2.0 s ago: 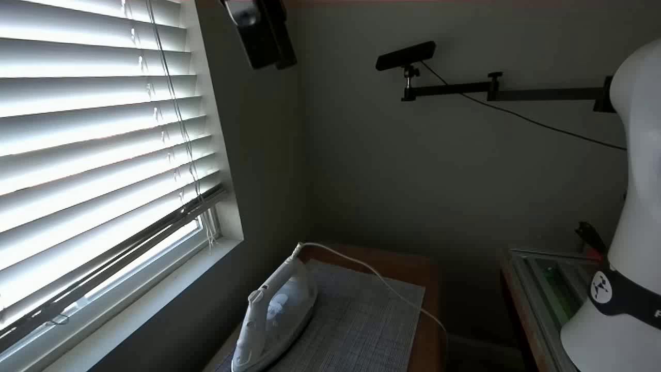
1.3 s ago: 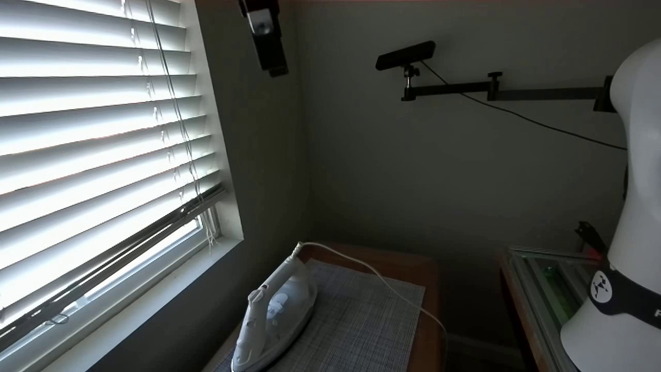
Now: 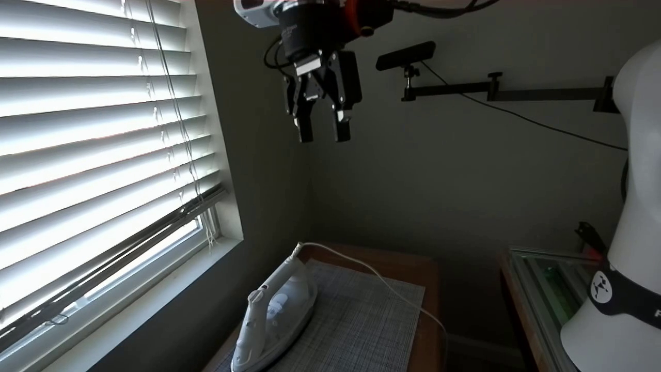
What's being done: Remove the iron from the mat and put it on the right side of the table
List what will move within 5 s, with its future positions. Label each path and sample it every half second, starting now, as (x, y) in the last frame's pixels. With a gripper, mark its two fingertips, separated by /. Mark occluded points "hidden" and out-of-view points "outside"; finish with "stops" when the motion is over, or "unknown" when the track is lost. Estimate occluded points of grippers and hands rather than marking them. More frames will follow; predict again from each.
gripper: (309, 142)/(341, 141) (313, 200)/(346, 211) (309, 211)/(342, 224) (295, 249)/(331, 265) (300, 265)/(337, 278) (298, 268)/(335, 280) (285, 266)/(321, 275) (263, 271)/(298, 281) (263, 284)/(297, 293) (270, 295)/(291, 300) (281, 301)/(284, 302)

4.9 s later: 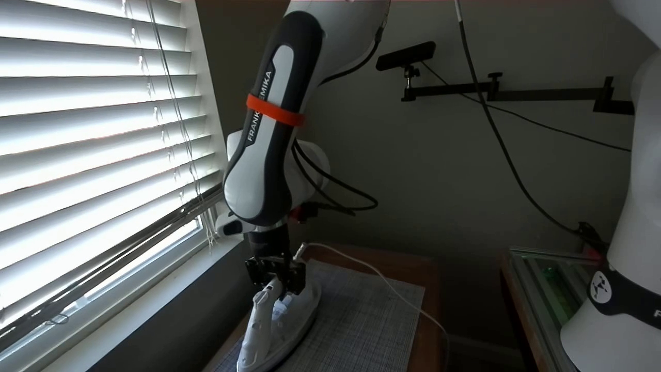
white clothes iron: (280, 315) (284, 311) (298, 295) (323, 277) (344, 267) (364, 262) (364, 235) (360, 240) (357, 245) (354, 250) (354, 250)
gripper: (279, 300)/(285, 302) (287, 301)/(287, 301) (299, 286)/(299, 286) (328, 270)/(328, 270) (346, 261)/(346, 261) (364, 260)/(364, 260) (362, 233)/(362, 233) (355, 233)/(355, 233) (355, 239)/(355, 239) (352, 248)/(352, 248) (350, 243)/(349, 246)

